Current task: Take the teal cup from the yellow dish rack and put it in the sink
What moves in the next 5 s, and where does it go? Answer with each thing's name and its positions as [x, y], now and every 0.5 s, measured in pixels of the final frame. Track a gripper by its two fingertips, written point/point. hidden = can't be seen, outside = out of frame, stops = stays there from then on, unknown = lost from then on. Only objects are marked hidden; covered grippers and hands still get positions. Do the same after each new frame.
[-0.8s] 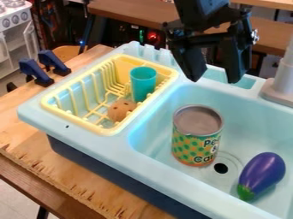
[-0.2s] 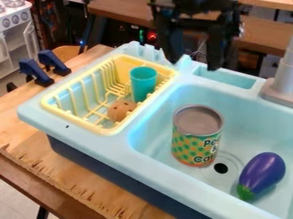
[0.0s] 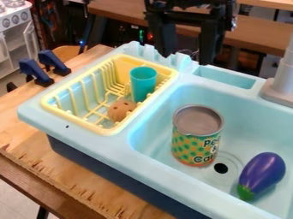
teal cup: [143, 84] [143, 84] [143, 84] [143, 84] [143, 84] [143, 84] [145, 84] [144, 84] [151, 70] [160, 52] [185, 40]
black robot gripper: [166, 56]/[205, 64] [136, 53]/[169, 58] [124, 53]/[154, 57] [117, 48]/[147, 53] [96, 55]/[125, 57] [113, 65]/[139, 67] [121, 72]/[147, 74] [123, 74]/[146, 76] [130, 59]/[149, 60] [141, 41]/[155, 40] [166, 30]/[178, 27]

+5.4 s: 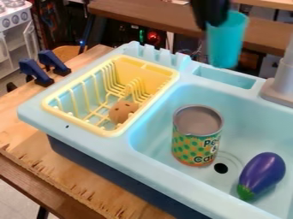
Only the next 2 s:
teal cup: [226, 39] [265, 79] [285, 107] [270, 116] [253, 124]
black robot gripper: [203, 29]/[216, 25] [242, 69]/[255, 66] [263, 97]/[276, 96] [251, 107]/[262, 107] [236, 115]/[247, 115]

